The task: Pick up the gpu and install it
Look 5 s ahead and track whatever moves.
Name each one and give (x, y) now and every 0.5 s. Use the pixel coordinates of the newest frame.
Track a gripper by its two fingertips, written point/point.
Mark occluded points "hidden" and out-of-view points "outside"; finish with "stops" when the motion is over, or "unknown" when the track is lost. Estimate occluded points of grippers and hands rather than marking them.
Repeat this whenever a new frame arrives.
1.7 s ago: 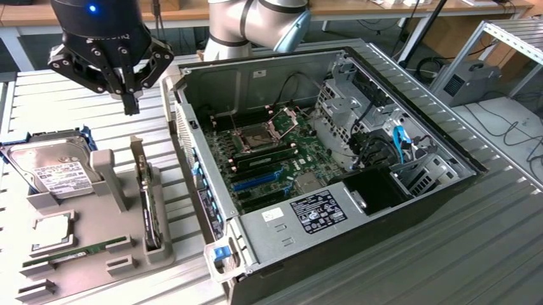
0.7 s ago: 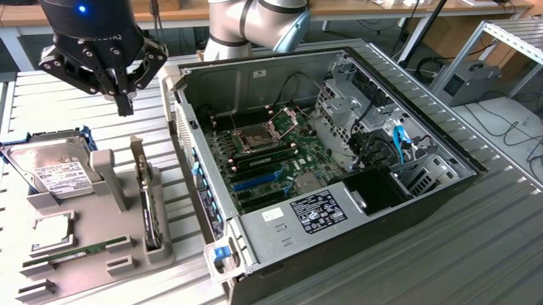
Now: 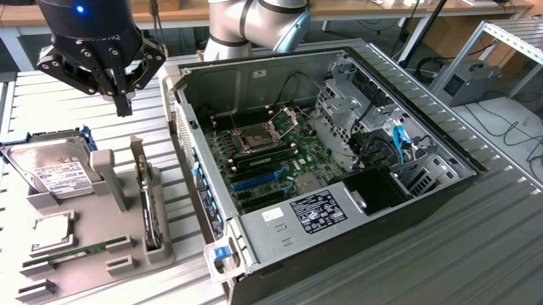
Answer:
gripper: (187, 100)/(186, 100) (187, 101)/(187, 101) (187, 103)/(187, 103) (188, 104)/(187, 104) (188, 105)/(187, 105) (188, 106)/(187, 106) (188, 107)/(188, 107) stops

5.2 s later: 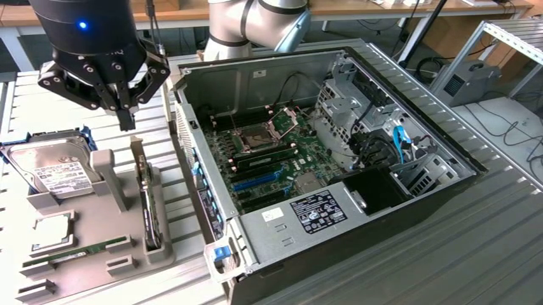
gripper: (189, 112)/(188, 112) (189, 113)/(188, 113) (189, 115)/(189, 115) (189, 116)/(189, 116) (190, 117)/(189, 117) (190, 118)/(189, 118) (190, 119)/(189, 119) stops

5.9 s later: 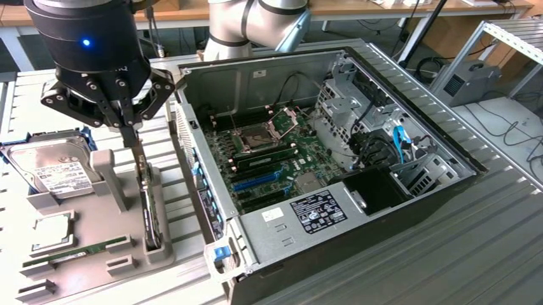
gripper: (191, 127)/(191, 127) (192, 133)/(191, 133) (196, 152)/(196, 153) (196, 152)/(196, 153) (205, 152)/(187, 153) (208, 151)/(184, 153) (208, 151)/(184, 153) (208, 152)/(184, 155) stops

